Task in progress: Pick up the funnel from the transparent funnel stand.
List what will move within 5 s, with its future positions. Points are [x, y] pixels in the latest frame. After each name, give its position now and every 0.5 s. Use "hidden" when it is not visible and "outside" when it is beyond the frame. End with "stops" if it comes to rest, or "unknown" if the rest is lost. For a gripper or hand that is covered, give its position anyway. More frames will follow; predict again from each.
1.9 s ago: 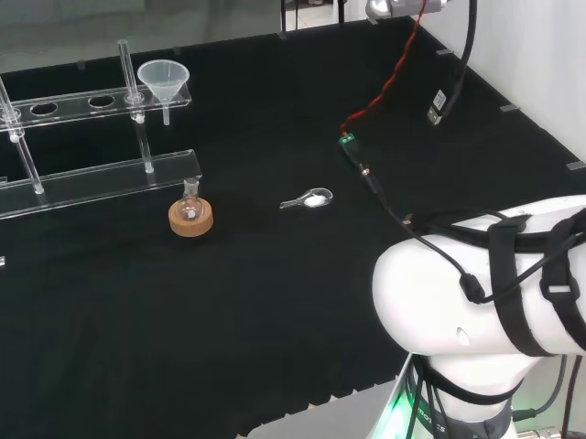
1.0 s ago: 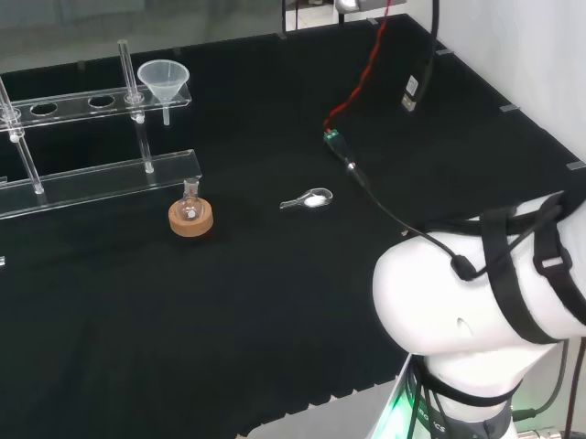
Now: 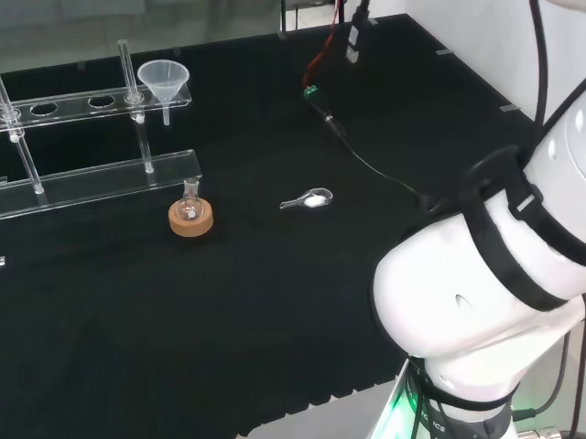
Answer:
robot's hand: outside outside outside outside [139, 16] [133, 19] [137, 34] [139, 54] [131, 59] [137, 65] [147, 61]

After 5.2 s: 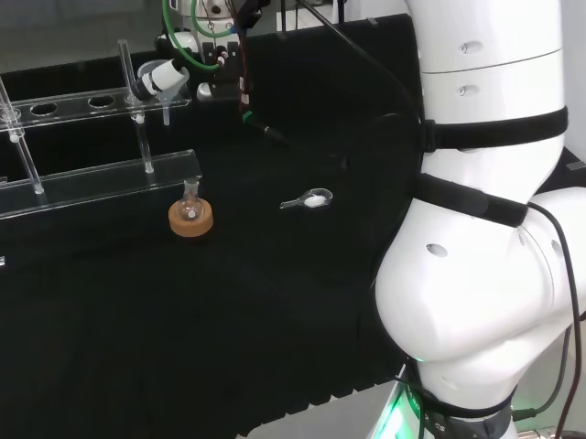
robot's hand: [148, 62] [151, 65] [153, 62] [152, 65] [150, 64] [145, 63] [139, 66] [137, 67] [134, 68] [138, 72] [142, 74]

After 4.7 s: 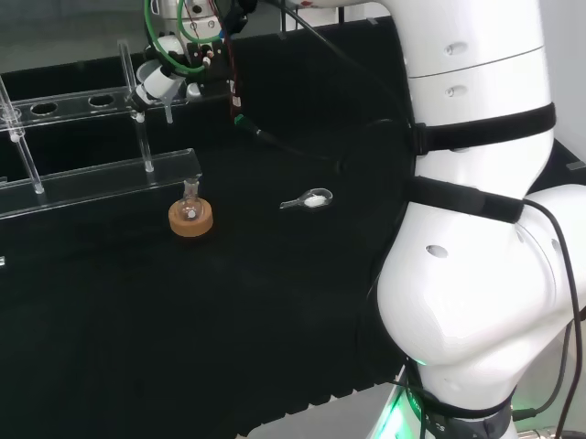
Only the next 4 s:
translucent plastic funnel: [163, 82] [163, 83] [164, 84] [164, 85] [166, 84] [166, 84] [166, 83] [167, 77] [168, 71]
robot's hand: [140, 74] [143, 76] [151, 80] [157, 82] [161, 82] [165, 84] [164, 84] [166, 77] [167, 70]

